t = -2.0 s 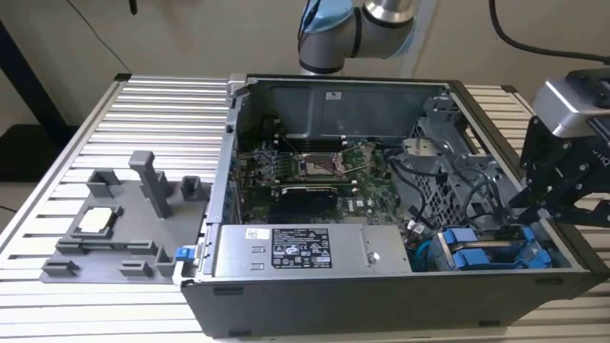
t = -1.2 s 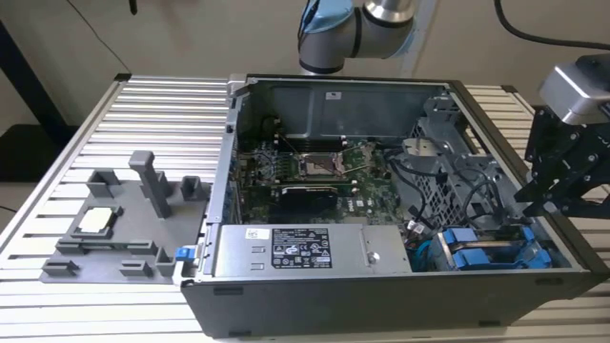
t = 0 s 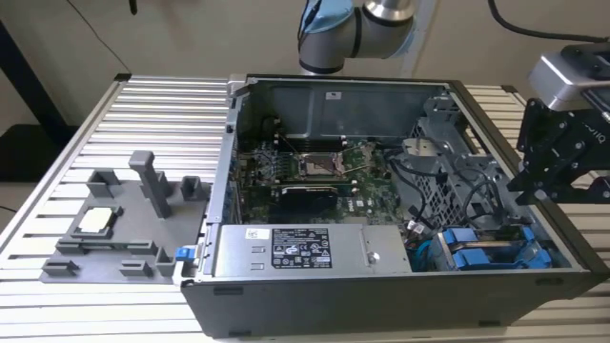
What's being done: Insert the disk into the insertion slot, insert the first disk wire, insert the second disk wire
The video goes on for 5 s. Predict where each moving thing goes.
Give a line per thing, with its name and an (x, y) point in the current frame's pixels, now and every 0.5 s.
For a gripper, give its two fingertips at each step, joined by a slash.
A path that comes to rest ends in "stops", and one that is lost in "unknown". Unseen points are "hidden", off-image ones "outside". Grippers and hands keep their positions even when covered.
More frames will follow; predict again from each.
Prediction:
gripper: (517, 188)/(525, 200) (509, 177)/(516, 189) (502, 170)/(509, 180) (493, 166)/(499, 176) (482, 164)/(488, 174) (470, 163)/(476, 173) (464, 164)/(470, 174) (456, 165)/(462, 175) (447, 166)/(453, 176) (440, 167)/(446, 177) (434, 166)/(439, 176)

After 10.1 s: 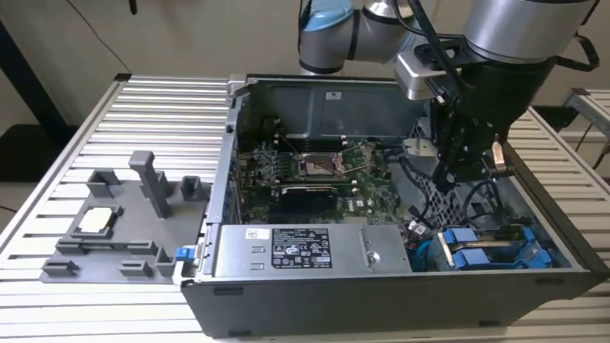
black disk cable: (423, 175) (427, 178) (430, 180) (434, 181) (439, 183) (443, 185) (447, 187) (450, 189) (454, 191) (457, 193) (459, 194)
gripper: (442, 183)/(444, 186) (448, 189)/(451, 193) (453, 193)/(456, 197) (459, 196)/(461, 200) (466, 199)/(469, 203) (472, 202)/(474, 206) (475, 205)/(477, 209) (477, 208)/(479, 212) (486, 213)/(488, 218) (490, 215)/(493, 219) (491, 215)/(494, 219)

